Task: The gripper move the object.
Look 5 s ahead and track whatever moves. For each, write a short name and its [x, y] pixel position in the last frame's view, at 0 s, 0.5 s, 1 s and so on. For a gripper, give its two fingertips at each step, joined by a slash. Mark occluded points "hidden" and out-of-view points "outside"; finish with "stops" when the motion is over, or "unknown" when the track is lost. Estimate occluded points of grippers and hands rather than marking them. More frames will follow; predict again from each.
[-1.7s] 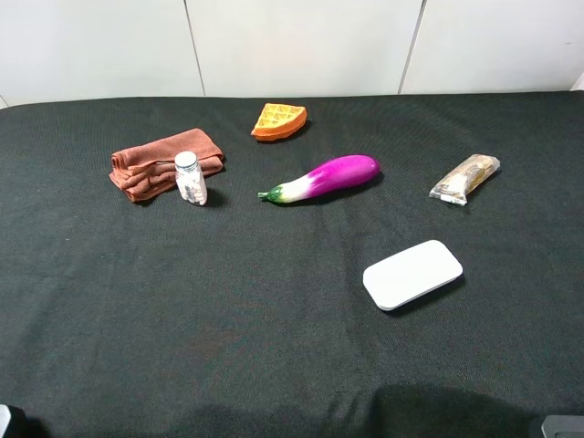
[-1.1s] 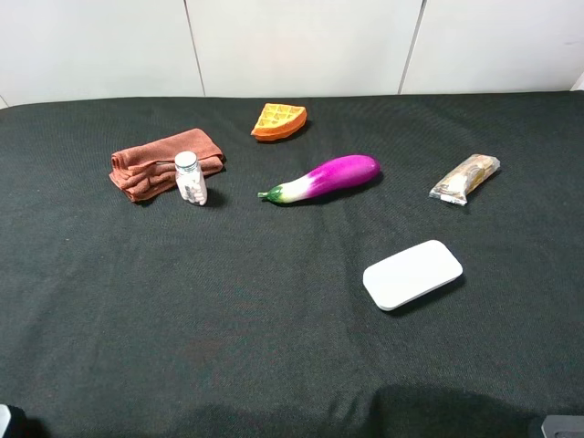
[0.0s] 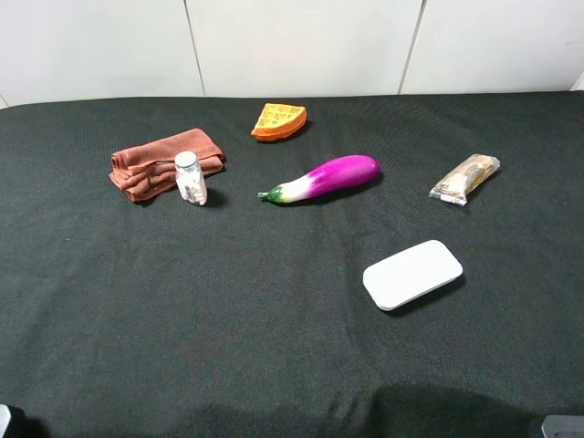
black robot gripper: outside outside outside outside [493, 131]/[575, 151] [469, 150]/[545, 173] [441, 159]/[509, 185] [432, 150]/[498, 176] [432, 159]/[498, 181] [432, 167]/[497, 186] [430, 171]/[495, 189]

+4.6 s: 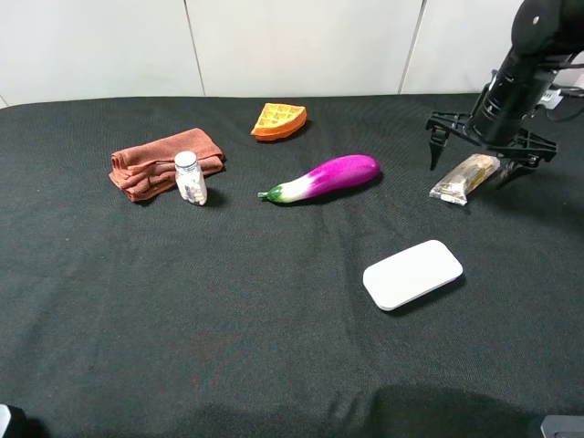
wrapped snack bar: [465, 179] [465, 179] [465, 179] [465, 179] [465, 179] [465, 179] [464, 178] [465, 177] [468, 171] [477, 157] [494, 134]
black robot gripper: [432, 170]/[497, 188] [430, 172]/[495, 189] [428, 173]/[492, 190] [426, 175]/[489, 191] [425, 181]/[487, 196] [430, 184]/[482, 196] [446, 185]/[472, 190] [449, 184]/[470, 188] [453, 179]/[472, 181] [463, 169]/[482, 167] [479, 152]/[499, 145]

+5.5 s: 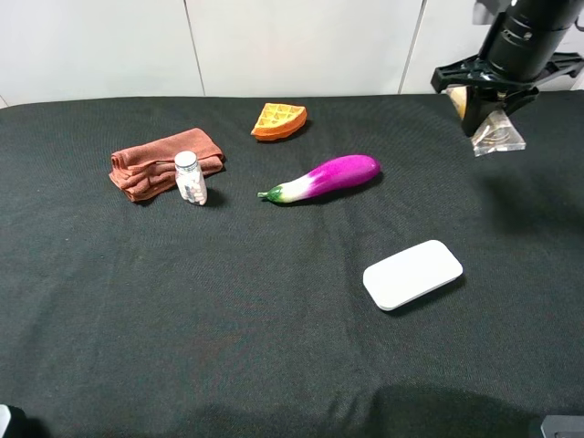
wrapped snack bar: [485, 118] [442, 103] [398, 80] [370, 73] [353, 85] [343, 99] [338, 111] [337, 116] [335, 119] [335, 126] [335, 130]
black robot gripper: [468, 136]/[488, 127] [428, 118]/[447, 110] [385, 95]/[402, 87] [359, 86]/[376, 78] [342, 94]/[358, 88] [332, 108]/[347, 101] [327, 118]/[343, 112] [325, 123]/[341, 117] [324, 126]/[340, 120] [325, 134]/[339, 127] [325, 137]/[339, 130]

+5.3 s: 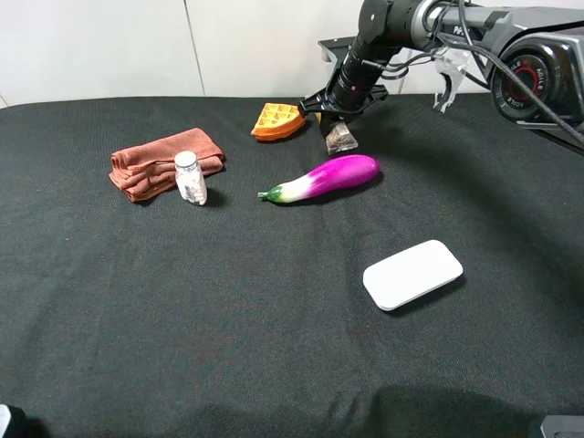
black robot gripper: [325, 137]/[339, 130] [325, 137]/[339, 130] [311, 142]/[349, 129] [310, 136]/[354, 122] [315, 97]/[367, 89] [328, 47]/[386, 40] [341, 64]/[400, 56] [377, 106]/[439, 93] [445, 159]/[498, 140] [539, 200]/[561, 181] outside

